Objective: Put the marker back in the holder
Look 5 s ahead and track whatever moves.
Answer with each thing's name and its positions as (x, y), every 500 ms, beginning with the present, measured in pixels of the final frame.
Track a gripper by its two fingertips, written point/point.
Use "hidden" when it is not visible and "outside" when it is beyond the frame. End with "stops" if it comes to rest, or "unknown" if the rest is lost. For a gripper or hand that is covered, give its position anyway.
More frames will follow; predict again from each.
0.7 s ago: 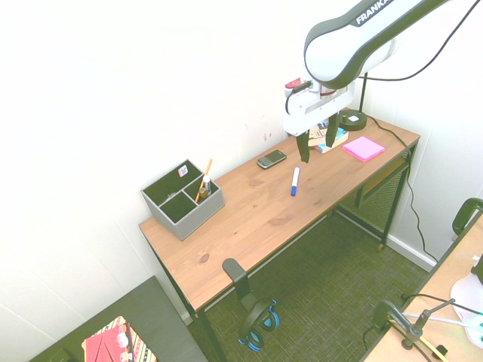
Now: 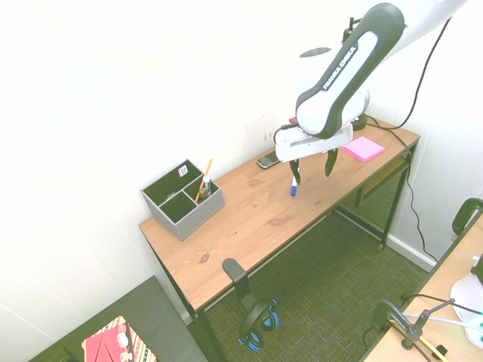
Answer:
white marker with blue cap: (295, 182) (295, 182) (295, 182) (297, 183) (288, 184) (261, 189) (228, 198) (194, 206) (182, 211) (181, 214) (180, 217)
robot gripper: (299, 184)/(327, 176) (295, 185)/(318, 180) (292, 186)/(309, 184) (293, 187)/(303, 186) (285, 188)/(290, 187) (258, 193)/(264, 192) (224, 201)/(230, 202) (189, 210)/(196, 211) (181, 211)/(194, 212) (186, 209)/(207, 209) (191, 207)/(220, 206)

